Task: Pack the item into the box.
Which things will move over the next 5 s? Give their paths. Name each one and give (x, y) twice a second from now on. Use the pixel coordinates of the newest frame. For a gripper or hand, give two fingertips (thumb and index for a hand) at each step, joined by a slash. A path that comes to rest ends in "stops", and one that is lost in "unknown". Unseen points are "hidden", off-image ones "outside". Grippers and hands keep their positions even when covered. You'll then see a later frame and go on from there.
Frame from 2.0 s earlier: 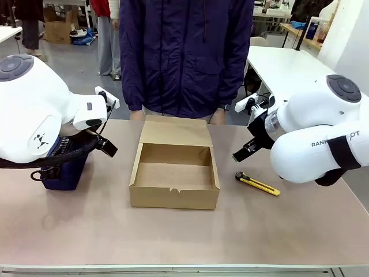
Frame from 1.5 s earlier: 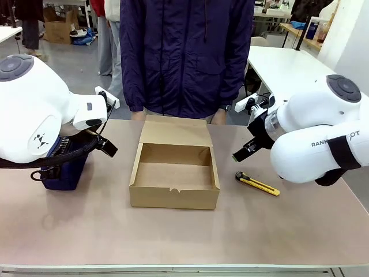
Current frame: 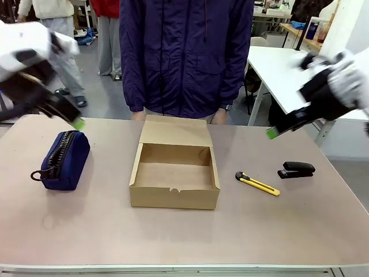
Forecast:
hand on the right: (211, 126)/(216, 134) (211, 126)/(216, 134) (211, 125)/(216, 133) (213, 118)/(216, 122) (245, 128)/(258, 137) (270, 136)/(290, 149) stops
robot's left gripper: (85, 129)/(60, 116) outside outside stops
robot's right gripper: (288, 129)/(267, 136) outside outside outside outside outside outside (341, 132)/(336, 130) (326, 141)/(326, 154) (315, 149)/(315, 165) (303, 154)/(303, 170)

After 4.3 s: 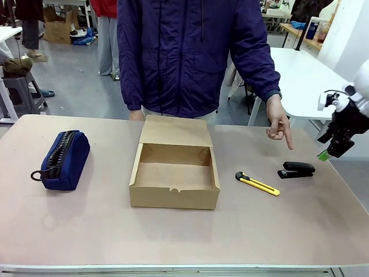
black stapler: (296, 170) (296, 170) (296, 170) (296, 170) (296, 170) (297, 169) (306, 167) (309, 156) (276, 146) (215, 148) (185, 158)
hand on the left: (143, 125)/(138, 133) (143, 125)/(139, 133) (144, 125)/(139, 133) (144, 125)/(139, 133) (144, 125)/(139, 133) (144, 125)/(139, 134) (144, 126)/(140, 134) (149, 125)/(145, 134) (143, 126)/(139, 135) (137, 129)/(133, 137) (139, 129)/(135, 138)
hand on the right: (272, 136)/(292, 149) (271, 135)/(291, 149) (270, 135)/(289, 148) (270, 135)/(289, 148) (270, 136)/(289, 150) (269, 137)/(287, 151) (264, 131)/(281, 146) (237, 126)/(246, 136) (214, 125)/(219, 132) (208, 126)/(214, 134) (210, 127)/(215, 135)
robot's right gripper: (320, 143)/(320, 159) (307, 154)/(307, 170) (298, 157)/(298, 173) (295, 159)/(295, 175) (294, 164)/(294, 175) (293, 167)/(293, 174) (294, 173)/(294, 174) (304, 166)/(304, 166) (270, 154)/(270, 154) (198, 154)/(198, 154) (167, 168)/(167, 168)

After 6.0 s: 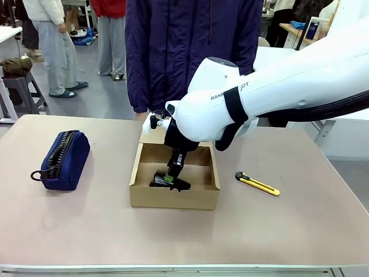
hand on the left: (149, 126)/(144, 135) (149, 127)/(144, 135) (148, 127)/(144, 135) (148, 127)/(144, 136) (148, 127)/(144, 136) (148, 128)/(144, 136) (147, 127)/(143, 136) (147, 127)/(143, 136) (149, 82)/(142, 86) (152, 25)/(142, 25) (159, 60)/(147, 65)
hand on the right: (217, 126)/(222, 134) (216, 126)/(221, 134) (215, 126)/(220, 134) (214, 126)/(219, 134) (214, 126)/(219, 135) (214, 126)/(219, 135) (214, 126)/(219, 135) (213, 126)/(219, 135) (220, 82)/(229, 86) (228, 27)/(242, 24) (209, 61)/(223, 66)
robot's right gripper: (171, 167)/(168, 176) (172, 160)/(168, 176) (183, 147)/(177, 163) (261, 103)/(253, 102) (365, 109)/(368, 92) outside outside outside stops

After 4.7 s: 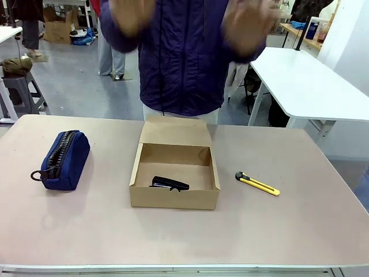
hand on the left: (153, 2)/(142, 0) (163, 99)/(151, 109) (167, 137)/(155, 152) (164, 132)/(152, 145) (158, 124)/(149, 135) (153, 119)/(145, 128) (147, 122)/(142, 131) stops
hand on the right: (231, 5)/(247, 0) (195, 99)/(207, 110) (180, 136)/(191, 154) (189, 132)/(198, 147) (204, 127)/(211, 135) (217, 123)/(221, 127) (216, 123)/(221, 130) (218, 123)/(222, 130) stops
robot's left gripper: outside outside outside outside (79, 96)/(71, 122) (117, 108)/(105, 129) (127, 109)/(120, 130) (133, 114)/(126, 135) (134, 114)/(127, 135) (143, 121)/(136, 141) (155, 123)/(149, 143)
robot's right gripper: outside outside outside outside (331, 139)/(334, 119) (280, 136)/(277, 118) (248, 132)/(245, 115) (243, 134)/(241, 116) (242, 134)/(240, 116) (219, 139)/(214, 122) (206, 141)/(202, 123)

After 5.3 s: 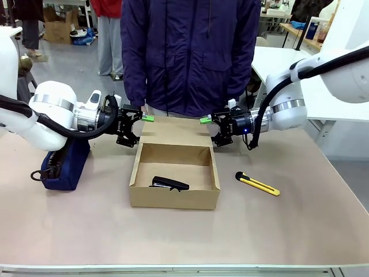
cardboard box with hinged lid: (175, 164) (175, 161) (175, 156) (175, 152) (176, 149) (176, 152) (176, 159) (176, 162) (175, 164) (174, 167) (173, 170)
hand on the left: (148, 119)/(143, 129) (149, 120)/(144, 130) (154, 119)/(149, 129) (154, 118)/(149, 128) (146, 118)/(141, 128) (140, 121)/(135, 130) (138, 123)/(133, 132) (134, 125)/(130, 133) (131, 125)/(128, 134) stops
hand on the right: (220, 121)/(224, 129) (222, 121)/(226, 129) (227, 120)/(232, 128) (228, 119)/(232, 127) (221, 119)/(225, 127) (214, 120)/(218, 128) (208, 121)/(212, 129) (205, 120)/(210, 128) stops
robot's left gripper: (155, 123)/(151, 139) (157, 122)/(155, 134) (157, 123)/(155, 132) (160, 107)/(158, 115) (160, 110)/(157, 115) (160, 109)/(158, 113) (161, 123)/(159, 124) (157, 128)/(155, 128) (159, 133)/(154, 133) (153, 142)/(147, 139) (142, 145)/(137, 139)
robot's right gripper: (202, 140)/(199, 123) (199, 138)/(197, 125) (200, 134)/(198, 123) (204, 125)/(202, 117) (203, 119)/(202, 115) (204, 118)/(205, 120) (203, 121)/(205, 127) (198, 132)/(199, 140) (201, 132)/(203, 143) (206, 131)/(211, 145) (219, 131)/(227, 143)

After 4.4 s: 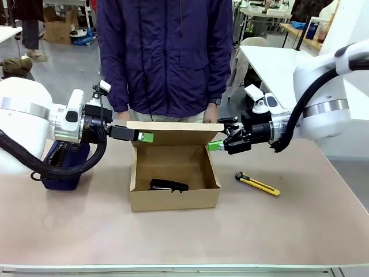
cardboard box with hinged lid: (175, 166) (174, 171) (172, 166) (173, 171) (174, 176) (175, 179) stops
hand on the right: (204, 121)/(209, 128) (204, 122)/(209, 128) (204, 120)/(209, 128) (205, 121)/(210, 128) (206, 121)/(210, 128) (206, 122)/(211, 129) (206, 123)/(211, 129) (206, 123)/(211, 129) (208, 123)/(213, 130) (210, 124)/(215, 131) (210, 126)/(215, 133)
robot's left gripper: (155, 139)/(149, 136) (146, 148)/(140, 142) (123, 129)/(119, 124) (97, 134)/(102, 127) (111, 140)/(115, 133) (146, 154)/(140, 143) (156, 169)/(146, 154) (163, 175)/(151, 158) (161, 161)/(153, 147) (95, 93)/(100, 112) (48, 74)/(53, 106)
robot's right gripper: (204, 131)/(209, 145) (217, 131)/(224, 143) (227, 129)/(237, 138) (230, 113)/(241, 117) (199, 121)/(206, 125) (188, 145)/(195, 154) (186, 157)/(194, 170) (190, 162)/(199, 176) (203, 144)/(209, 147) (243, 120)/(250, 102) (298, 135)/(314, 108)

